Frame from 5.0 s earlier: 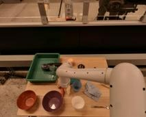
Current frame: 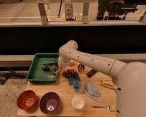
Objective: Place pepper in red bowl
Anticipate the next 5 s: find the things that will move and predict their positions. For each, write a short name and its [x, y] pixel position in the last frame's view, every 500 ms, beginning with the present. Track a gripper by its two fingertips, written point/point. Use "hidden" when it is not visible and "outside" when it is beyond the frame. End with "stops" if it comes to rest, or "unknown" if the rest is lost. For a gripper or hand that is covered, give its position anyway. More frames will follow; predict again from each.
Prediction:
red chili pepper: [59, 70] [64, 66] [64, 66] [51, 76] [37, 90] [35, 95] [31, 101] [27, 103] [26, 103] [26, 102] [28, 102]
robot's right gripper: [61, 68]/[60, 68] [66, 64]/[65, 64] [66, 64]/[65, 64] [52, 73]/[51, 73] [38, 86]/[37, 86] [36, 92]/[34, 92] [31, 97]/[29, 98] [29, 99]/[22, 102] [33, 97]/[14, 105] [34, 95]/[13, 103] [35, 94]/[15, 102]

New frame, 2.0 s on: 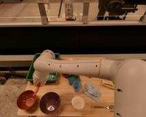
red chili pepper: [37, 90] [35, 95] [31, 101] [27, 103] [26, 103] [26, 102] [28, 102] stops
robot's right gripper: [38, 86]/[37, 86] [36, 92]/[34, 92] [31, 97]/[29, 98] [29, 99]/[22, 102] [33, 97]/[14, 105] [34, 95]/[13, 103] [35, 94]/[15, 102] stops

